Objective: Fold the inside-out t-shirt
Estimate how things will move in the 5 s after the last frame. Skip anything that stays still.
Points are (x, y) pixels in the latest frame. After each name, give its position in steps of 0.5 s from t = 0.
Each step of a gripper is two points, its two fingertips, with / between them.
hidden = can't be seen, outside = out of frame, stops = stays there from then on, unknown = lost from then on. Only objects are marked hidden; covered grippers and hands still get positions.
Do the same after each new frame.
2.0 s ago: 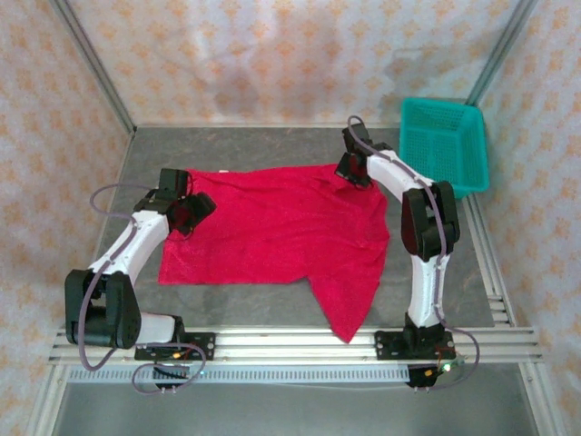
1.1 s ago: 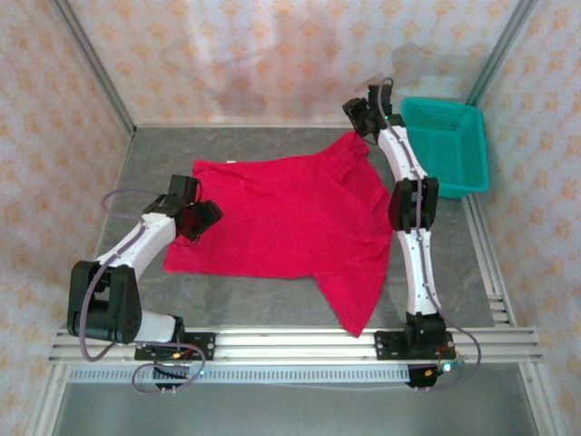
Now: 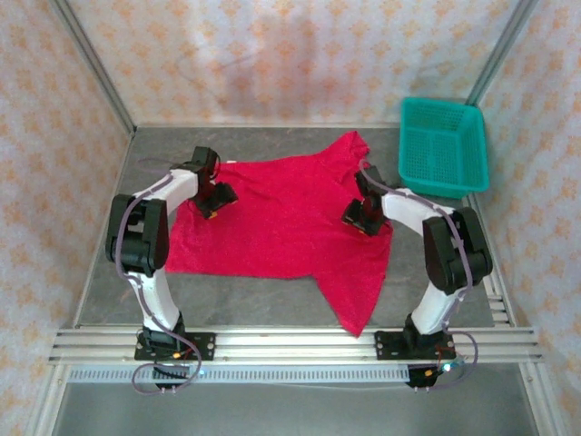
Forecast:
robot's left gripper: (215, 212)/(231, 202) (191, 220)/(206, 209) (203, 210)/(222, 201) (216, 225)/(233, 218) (202, 236)/(219, 228) (200, 236)/(217, 227) (198, 233)/(215, 224) stops
robot's right gripper: (347, 222)/(361, 229) (363, 221)/(378, 229) (350, 219)/(364, 228) (346, 230)/(360, 238) (340, 214)/(354, 222) (350, 227)/(362, 236) (375, 208)/(388, 219) (381, 207)/(394, 218) (379, 209)/(391, 220) (378, 209)/(391, 220) (372, 206)/(387, 220)

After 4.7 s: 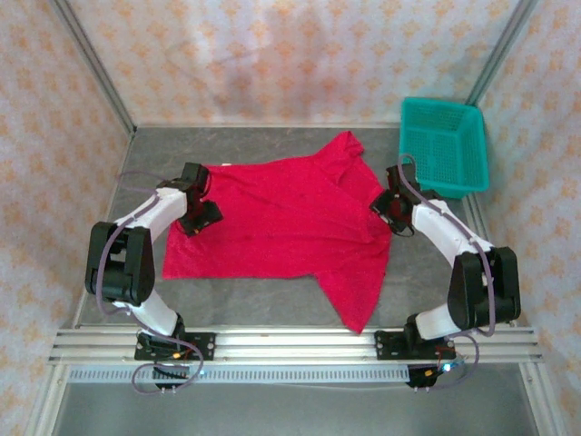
red t-shirt: (289, 224) (289, 224) (291, 224) (293, 224) (311, 221) (314, 223) (303, 225) (299, 227) (303, 231) stops
robot's left gripper: (197, 230)/(215, 221) (208, 228)/(225, 219) (214, 234)/(231, 225) (223, 244)/(240, 236) (290, 268)/(310, 266) (291, 215)/(311, 213) (269, 214)/(287, 211) (246, 242)/(263, 235) (242, 191)/(259, 183) (226, 161)/(239, 153) (225, 159)/(225, 159)
robot's right gripper: (378, 208)/(390, 220) (358, 206)/(373, 222) (354, 202)/(369, 215) (351, 190)/(365, 203) (327, 166)/(342, 176) (340, 167)/(359, 176) (347, 213)/(365, 224) (325, 172)/(341, 182) (327, 169)/(346, 177) (335, 161)/(354, 169) (338, 165)/(357, 173)

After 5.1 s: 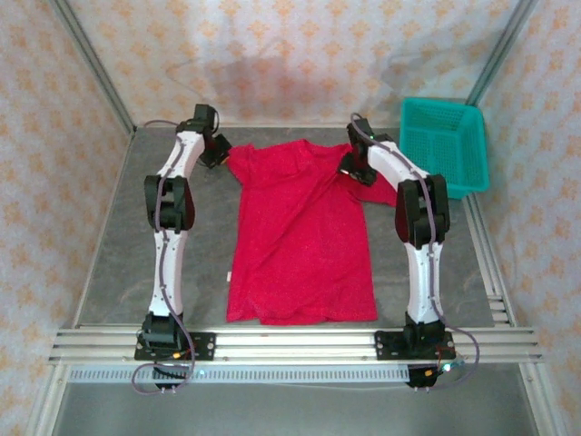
red t-shirt: (303, 231) (296, 232) (294, 233) (294, 233) (287, 219) (279, 203) (279, 203) (283, 200) (290, 199) stops
robot's left gripper: (223, 159)/(224, 158) (180, 173)/(180, 173) (164, 179)/(169, 174) (235, 180)/(243, 174) (250, 170)/(257, 165) (230, 161)/(239, 153) (234, 247)/(246, 242) (237, 248)/(248, 243) (242, 243)/(254, 238) (236, 242)/(248, 237) (238, 246)/(251, 244)
robot's right gripper: (345, 174)/(362, 181) (361, 178)/(377, 186) (358, 174)/(375, 183) (335, 167)/(353, 175) (329, 164)/(344, 174) (335, 146)/(348, 158) (323, 222)/(335, 229) (342, 216)/(351, 222) (332, 227)/(346, 231) (320, 253)/(332, 255) (321, 249)/(322, 249)

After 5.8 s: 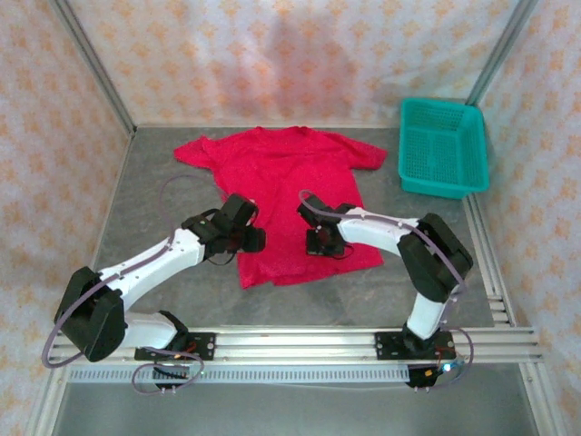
robot's left gripper: (247, 240)/(260, 240) (260, 244)/(273, 249) (285, 240)/(299, 257) (291, 233)/(306, 249) (270, 242)/(288, 260) (285, 250)/(301, 269) (267, 230)/(272, 234) (270, 225)/(270, 226) (285, 208)/(286, 208) (280, 202)/(281, 202) (279, 204)/(279, 204)
robot's right gripper: (319, 251)/(320, 251) (319, 239)/(320, 239) (318, 231)/(319, 231) (325, 227)/(326, 227) (324, 224)/(325, 225) (323, 224)/(324, 225) (335, 221)/(335, 221) (344, 210)/(345, 211) (328, 226)/(329, 227) (296, 264)/(300, 265) (317, 188)/(333, 199)

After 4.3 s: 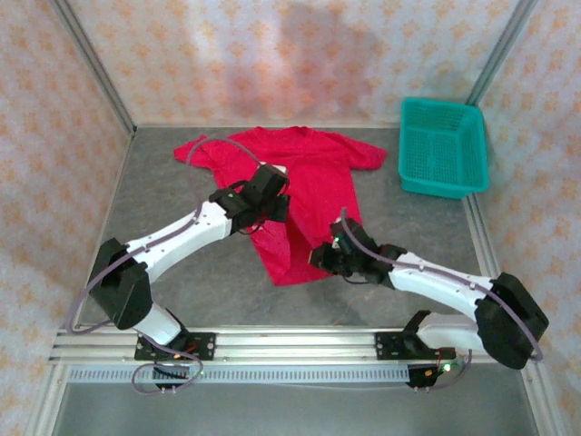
red t-shirt: (292, 196) (293, 195) (294, 195) (293, 193) (291, 190) (292, 184) (295, 178) (297, 191) (299, 209) (306, 225) (304, 236)
robot's left gripper: (279, 204)/(280, 204) (278, 204)/(279, 204) (287, 212)/(287, 212) (299, 206)/(299, 206) (300, 203)/(300, 203) (309, 196)/(310, 195) (311, 179)/(312, 179) (275, 168)/(276, 167) (246, 163)/(247, 162) (236, 193)/(236, 192) (242, 200)/(243, 200)
robot's right gripper: (311, 259)/(314, 260) (307, 230)/(317, 234) (341, 182)/(357, 195) (315, 228)/(327, 235) (298, 233)/(304, 237) (289, 176)/(299, 188) (273, 174)/(293, 192) (291, 200)/(291, 200) (301, 183)/(301, 183) (344, 139)/(345, 140) (318, 203)/(340, 210)

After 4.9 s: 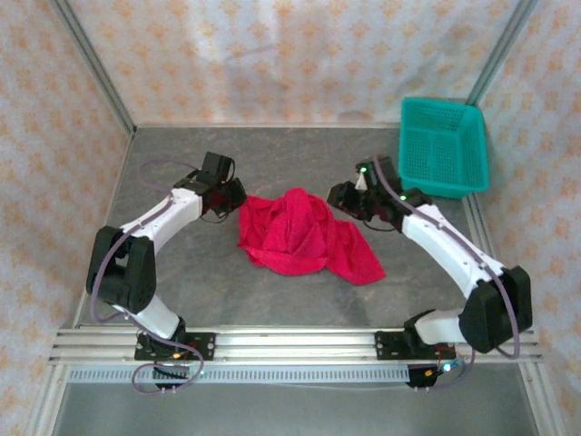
red t-shirt: (304, 236) (304, 236) (297, 216) (290, 195) (300, 217) (301, 218) (301, 218) (302, 215) (253, 204) (255, 205) (260, 204)
robot's left gripper: (240, 200)/(241, 200) (241, 201)/(242, 201) (220, 195)/(220, 194) (202, 217)/(203, 217) (230, 191)/(251, 182) (292, 212)/(313, 222) (314, 218)/(326, 227) (298, 156)/(299, 156) (231, 166)/(232, 166) (251, 177)/(252, 177) (249, 171)/(250, 171)
robot's right gripper: (330, 198)/(341, 204) (293, 192)/(317, 194) (308, 176)/(309, 176) (360, 175)/(361, 176) (357, 235)/(358, 235) (362, 233)/(363, 233) (363, 233)/(363, 233) (378, 231)/(378, 231) (403, 231)/(403, 232) (313, 196)/(333, 207) (275, 187)/(284, 192)

